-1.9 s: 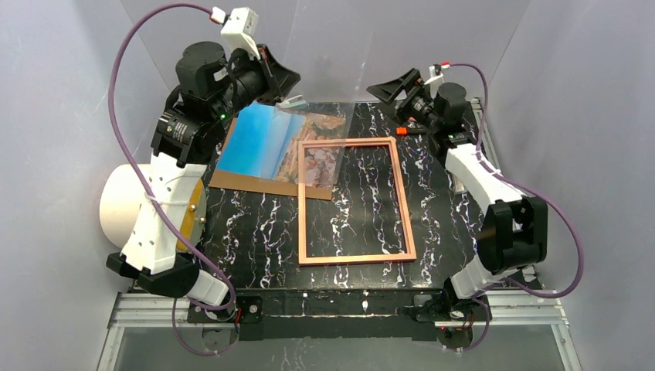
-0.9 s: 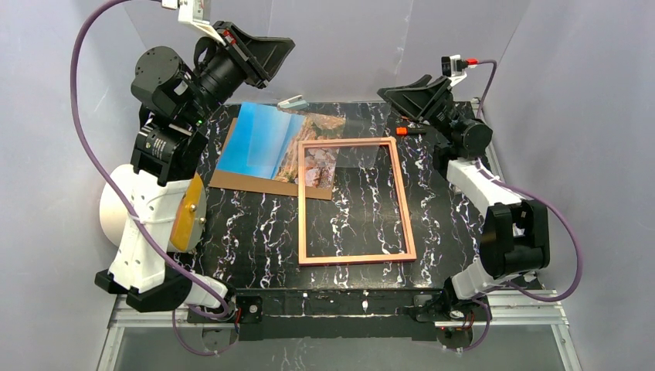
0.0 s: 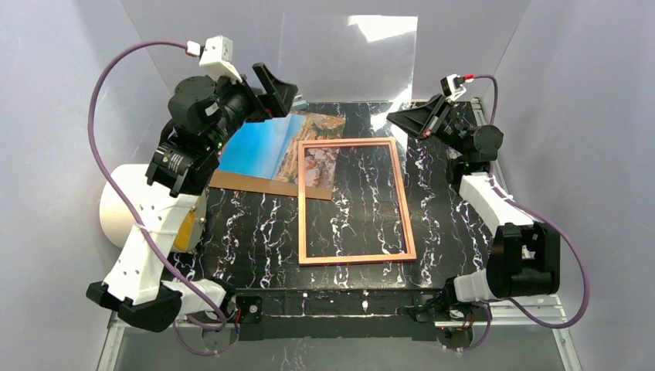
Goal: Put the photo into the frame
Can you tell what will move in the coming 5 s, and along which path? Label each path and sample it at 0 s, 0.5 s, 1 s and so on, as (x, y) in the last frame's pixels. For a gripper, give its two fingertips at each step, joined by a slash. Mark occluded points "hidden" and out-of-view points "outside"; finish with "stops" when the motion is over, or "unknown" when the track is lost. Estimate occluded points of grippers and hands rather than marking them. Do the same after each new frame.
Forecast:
clear glazing sheet: (346, 102) (340, 161) (344, 180) (346, 184) (347, 185) (348, 185) (348, 185) (348, 190) (348, 193) stops
robot's left gripper: (262, 89)/(295, 84) (260, 151)/(293, 144) (272, 185)/(297, 178) (282, 195)/(302, 188) (287, 199)/(298, 196) (292, 198)/(298, 196) stops
robot's right gripper: (387, 113)/(387, 113) (373, 147)/(373, 147) (371, 164)/(371, 164) (374, 170)/(374, 170) (374, 172)/(374, 172) (374, 173)/(374, 173) (375, 174)/(375, 174) (377, 178)/(377, 178) (376, 183)/(378, 184) stops

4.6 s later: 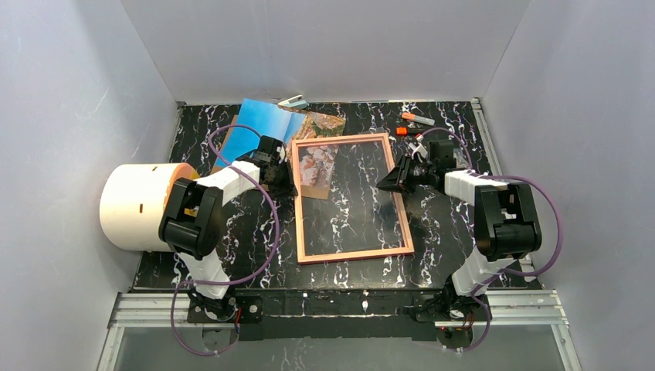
clear glazing sheet: (349, 196) (349, 195) (349, 193) (349, 196) (350, 196) (350, 197) (350, 197) (350, 198) (358, 207) stops
wooden picture frame: (350, 197) (350, 197) (350, 197) (350, 197) (350, 197) (350, 197) (350, 197) (350, 198) (358, 207) stops
robot's left gripper: (293, 194)/(297, 193) (293, 194)/(296, 193) (293, 194)/(296, 193) (293, 194)/(296, 193) (293, 194)/(296, 193) (293, 194)/(296, 193) (292, 194)/(296, 193) (296, 202)/(301, 200) (305, 211)/(310, 210) (293, 204)/(304, 202) (274, 162)/(287, 157)
robot's right gripper: (377, 185)/(378, 186) (377, 186)/(377, 186) (377, 184)/(377, 184) (373, 183)/(383, 191) (381, 181)/(397, 188) (387, 186)/(397, 191) (391, 181)/(406, 188) (386, 189)/(400, 197) (397, 199)/(411, 206) (400, 193)/(419, 204) (380, 131)/(395, 141)

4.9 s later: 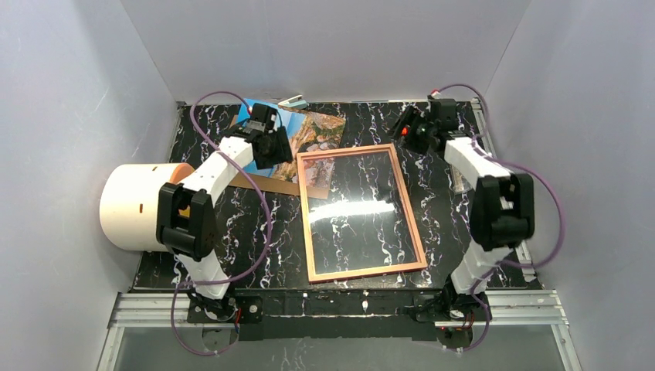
seaside photo: (280, 145) (280, 145) (280, 145) (280, 145) (280, 145) (281, 143) (281, 141) (281, 141) (285, 128) (291, 89) (308, 113)
robot's left gripper: (274, 166)/(290, 162) (271, 166)/(275, 164) (273, 163)/(277, 161) (273, 163)/(277, 161) (273, 163)/(277, 161) (273, 163)/(277, 162) (273, 163)/(277, 162) (273, 163)/(277, 161) (255, 153)/(277, 142) (227, 114)/(254, 96) (226, 100)/(250, 76)
robot's right gripper: (385, 136)/(401, 145) (342, 125)/(353, 133) (333, 120)/(344, 128) (332, 122)/(340, 128) (334, 124)/(340, 129) (335, 124)/(337, 125) (328, 121)/(332, 124) (329, 126)/(329, 126) (328, 110)/(328, 110) (334, 71)/(334, 71) (352, 73)/(352, 73)

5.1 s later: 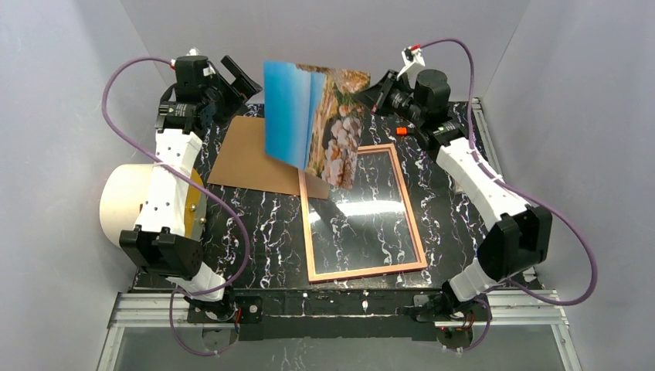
seaside photo: (313, 121) (340, 116) (349, 133) (356, 153) (353, 182) (353, 185) (351, 188) (349, 195) (353, 203) stops
robot's left gripper: (238, 110)/(260, 87) (253, 126)/(272, 102) (256, 129)/(274, 105) (263, 142)/(278, 116) (275, 177)/(290, 152) (299, 193)/(310, 178) (308, 185)/(309, 182) (307, 185)/(307, 184) (312, 188)/(312, 187) (315, 194)/(316, 193) (310, 190)/(311, 190)
robot's right gripper: (355, 94)/(355, 94) (374, 88)/(374, 88) (390, 71)/(390, 71) (349, 164)/(349, 164) (346, 193)/(346, 193) (342, 201)/(342, 201) (340, 207)/(341, 206) (340, 222)/(351, 204) (360, 178)/(384, 175) (398, 176)/(420, 187) (401, 185)/(423, 197)

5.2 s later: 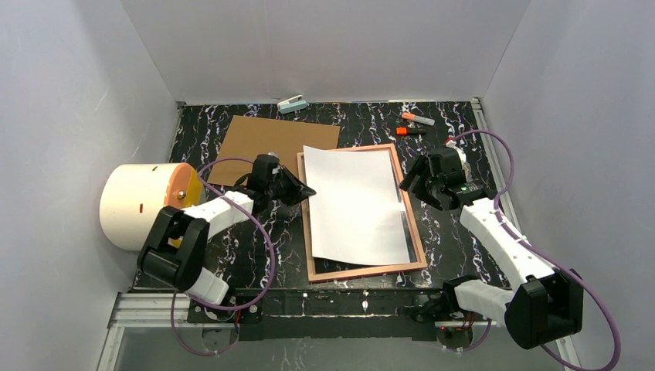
robot's left gripper: (314, 192)/(315, 191) (317, 193)/(317, 192) (321, 196)/(322, 194) (304, 204)/(322, 186) (261, 207)/(284, 188) (235, 165)/(258, 148) (229, 176)/(249, 157) (236, 186)/(255, 166) (227, 145)/(250, 128) (209, 148)/(232, 136) (211, 146)/(234, 134)
robot's right gripper: (402, 185)/(424, 197) (402, 191)/(424, 204) (402, 195)/(423, 207) (403, 195)/(424, 207) (405, 189)/(427, 202) (388, 164)/(408, 174) (376, 150)/(393, 160) (368, 144)/(383, 153) (361, 142)/(375, 152) (335, 126)/(349, 135) (335, 134)/(348, 144)

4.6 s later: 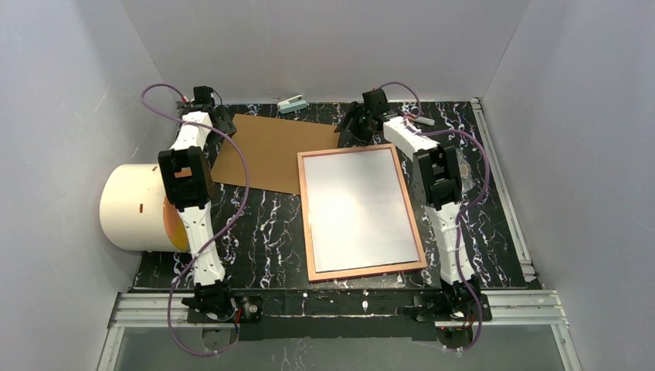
robot's left gripper: (207, 149)/(230, 136) (213, 147)/(236, 136) (218, 147)/(241, 136) (221, 145)/(242, 134) (218, 145)/(239, 134) (216, 145)/(236, 134) (215, 145)/(235, 134) (213, 144)/(233, 133) (214, 143)/(233, 133) (215, 152)/(237, 140) (213, 152)/(238, 140)
robot's right gripper: (336, 132)/(350, 141) (333, 133)/(346, 143) (328, 131)/(340, 141) (325, 128)/(334, 137) (323, 129)/(331, 134) (322, 123)/(327, 126) (319, 116)/(324, 118) (319, 124)/(323, 126) (318, 123)/(323, 125) (318, 124)/(324, 123) (326, 125)/(335, 127)

